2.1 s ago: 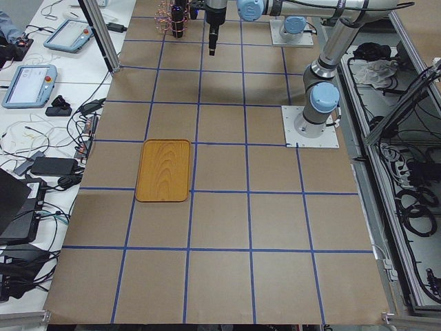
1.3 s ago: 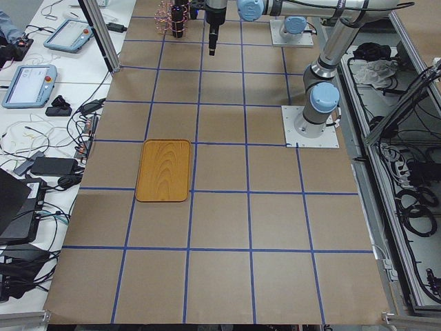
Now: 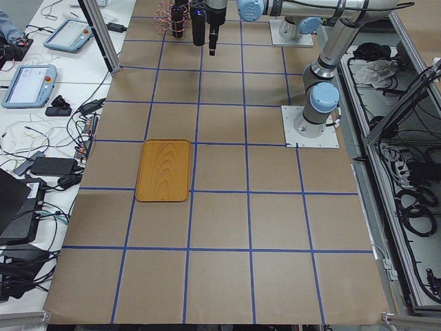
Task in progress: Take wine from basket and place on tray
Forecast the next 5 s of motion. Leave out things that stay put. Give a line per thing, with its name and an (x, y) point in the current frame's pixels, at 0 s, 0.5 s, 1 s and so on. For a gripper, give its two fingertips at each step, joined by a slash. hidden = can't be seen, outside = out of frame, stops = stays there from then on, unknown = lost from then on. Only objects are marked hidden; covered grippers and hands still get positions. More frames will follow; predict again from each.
dark wine bottle: (198, 24) (204, 39) (209, 55) (213, 68) (212, 72) (212, 76) stops
robot's right gripper: (201, 4)/(200, 0) (207, 21)/(206, 18) (213, 41)/(213, 37) (216, 48)/(215, 44) (215, 53)/(215, 49) (214, 58)/(214, 54) (215, 58)/(215, 53) (213, 55)/(214, 45) (206, 31)/(207, 20) (198, 2)/outside outside

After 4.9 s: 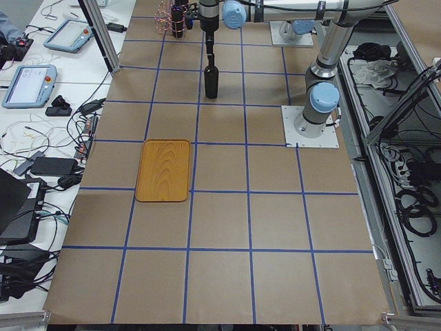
dark wine bottle: (212, 79) (212, 79) (212, 79) (211, 80) (205, 86) (199, 92) (193, 100) (180, 119) (166, 138) (162, 144) (159, 148)
robot's left gripper: (210, 59)/(211, 46) (209, 66)/(209, 53) (211, 67)/(211, 55) (212, 66)/(212, 59) (212, 64)/(212, 60) (206, 66)/(206, 62) (193, 87)/(194, 82) (179, 109)/(179, 103) (166, 126)/(166, 119) (162, 133)/(162, 127) (162, 135)/(162, 128)

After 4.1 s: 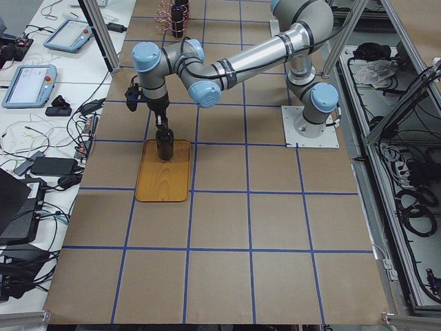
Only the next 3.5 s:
dark wine bottle: (164, 141) (161, 145) (158, 148) stops
robot's left gripper: (165, 129)/(165, 122) (162, 134)/(162, 127) (161, 135)/(161, 127) (162, 135)/(162, 122) (172, 110)/(172, 94) (190, 75)/(191, 60) (205, 56)/(208, 42) (210, 50)/(212, 38)

